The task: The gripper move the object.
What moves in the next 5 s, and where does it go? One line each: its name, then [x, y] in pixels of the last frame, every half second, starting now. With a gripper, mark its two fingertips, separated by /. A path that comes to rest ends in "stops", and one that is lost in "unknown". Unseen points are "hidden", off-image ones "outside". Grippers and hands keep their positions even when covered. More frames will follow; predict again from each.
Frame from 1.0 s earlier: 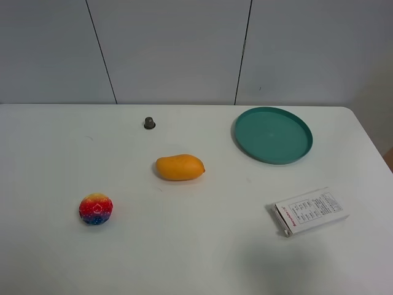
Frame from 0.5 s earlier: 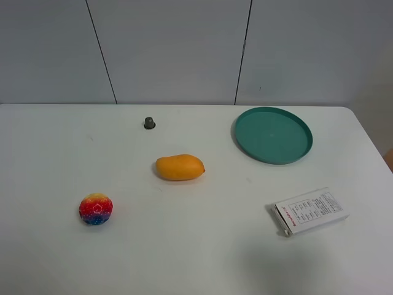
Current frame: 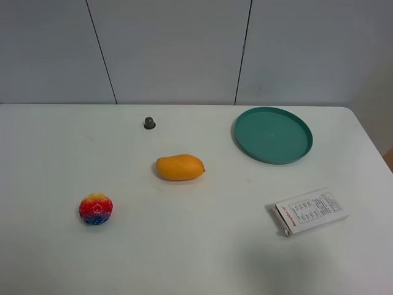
rainbow-colored ball: [96, 209] [96, 209] [96, 209] [96, 209] [96, 209] [96, 209] [97, 208] [98, 208] [123, 160] [185, 94] [247, 78]
black robot gripper: outside [14, 191]/[3, 180] [74, 193]/[60, 176] [109, 199]/[92, 178] [112, 208]/[91, 186] [116, 218]/[91, 195] [114, 219]/[92, 197] [111, 219]/[93, 197] [139, 169]/[118, 150] [203, 105]/[179, 88] [265, 92]/[242, 75]

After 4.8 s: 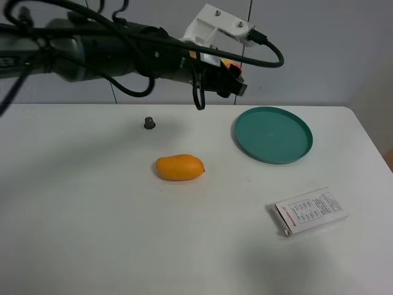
rainbow-colored ball: [225, 74] [271, 83] [276, 103] [268, 127] [264, 132] [263, 131] stops
black robot gripper: [244, 88]/[221, 71] [287, 96]/[265, 80] [290, 114]/[269, 99] [287, 130]/[261, 115] [287, 112]/[256, 97] [207, 51]/[158, 36] [88, 41]/[47, 20] outside outside outside outside

